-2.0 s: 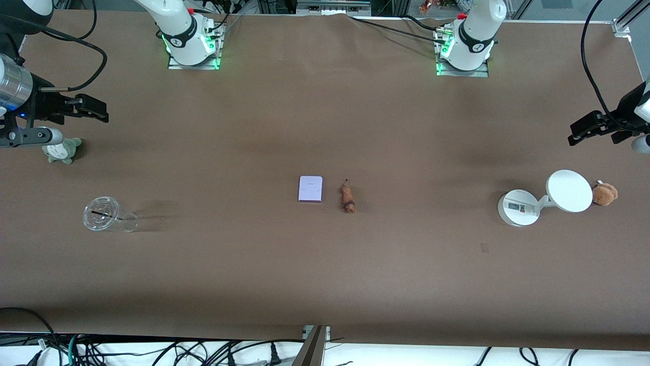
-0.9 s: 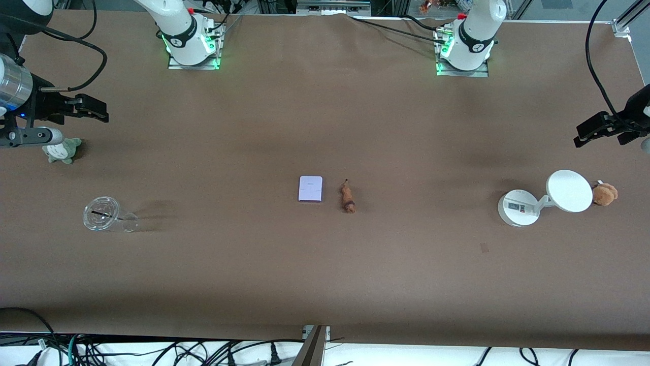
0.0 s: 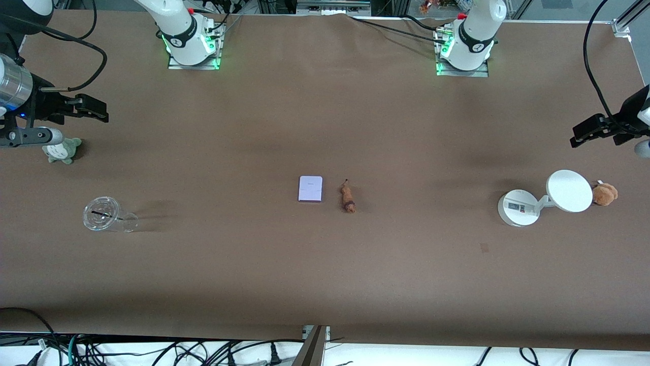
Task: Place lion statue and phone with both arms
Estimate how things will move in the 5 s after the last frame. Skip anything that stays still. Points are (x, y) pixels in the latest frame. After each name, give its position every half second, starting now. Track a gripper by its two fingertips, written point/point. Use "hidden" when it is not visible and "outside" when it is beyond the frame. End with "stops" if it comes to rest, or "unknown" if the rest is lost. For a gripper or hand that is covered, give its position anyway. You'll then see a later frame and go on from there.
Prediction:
robot's left gripper: (575, 143)/(615, 140) (573, 131)/(613, 128) (572, 127)/(611, 123) (562, 126)/(602, 121) (547, 129)/(585, 123) (494, 157)/(528, 150) (464, 167)/(496, 157) (369, 192)/(397, 181) (338, 206)/(363, 197) (334, 204)/(359, 196) (345, 204)/(355, 201)
robot's right gripper: (65, 120)/(105, 118) (65, 120)/(105, 118) (65, 120)/(105, 118) (65, 120)/(105, 119) (65, 120)/(105, 119) (65, 121)/(105, 119) (65, 122)/(105, 120) (65, 122)/(105, 121) (74, 129)/(113, 127) (101, 149)/(137, 145) (136, 172)/(169, 167)

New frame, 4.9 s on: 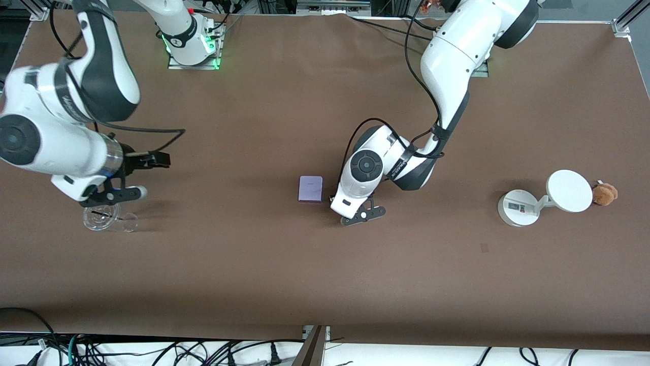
lavender folded phone: (311, 188) (311, 188) (311, 188) (311, 188) (311, 188) (311, 188) (311, 188) (311, 188) (311, 188) (305, 190) (289, 196)
robot's left gripper: (345, 204)/(355, 201) (366, 208)/(377, 206) (423, 211)/(434, 211) (459, 212)/(470, 213) (463, 212)/(473, 213) (458, 212)/(476, 213) (460, 209)/(487, 211) (496, 180)/(530, 182) (541, 134)/(583, 133) (560, 102)/(606, 100) (575, 93)/(618, 90)
robot's right gripper: (132, 170)/(166, 165) (160, 187)/(192, 183) (200, 197)/(229, 196) (265, 192)/(292, 194) (291, 189)/(317, 191) (296, 190)/(322, 191) (297, 191)/(323, 192) (298, 191)/(324, 192) (298, 192)/(324, 194) (300, 195)/(322, 196) (286, 201)/(309, 203)

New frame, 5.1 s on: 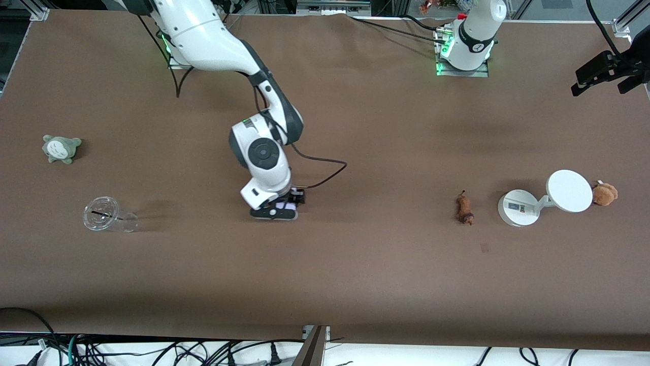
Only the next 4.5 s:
lavender folded phone: (284, 198) (220, 207) (179, 207) (175, 209) (172, 210) stops
robot's left gripper: (574, 92)/(618, 89) (576, 99)/(619, 95) (576, 99)/(620, 95) (584, 99)/(628, 95) (592, 100)/(635, 95) (592, 100)/(636, 95) (596, 99)/(640, 94) stops
robot's right gripper: (270, 203)/(294, 205) (201, 211)/(228, 212) (162, 213)/(188, 213) (156, 213)/(180, 214) (155, 216)/(180, 216) (150, 220)/(179, 219) (124, 203)/(158, 201) (87, 162)/(124, 160) (76, 130)/(116, 125) (50, 111)/(92, 107)

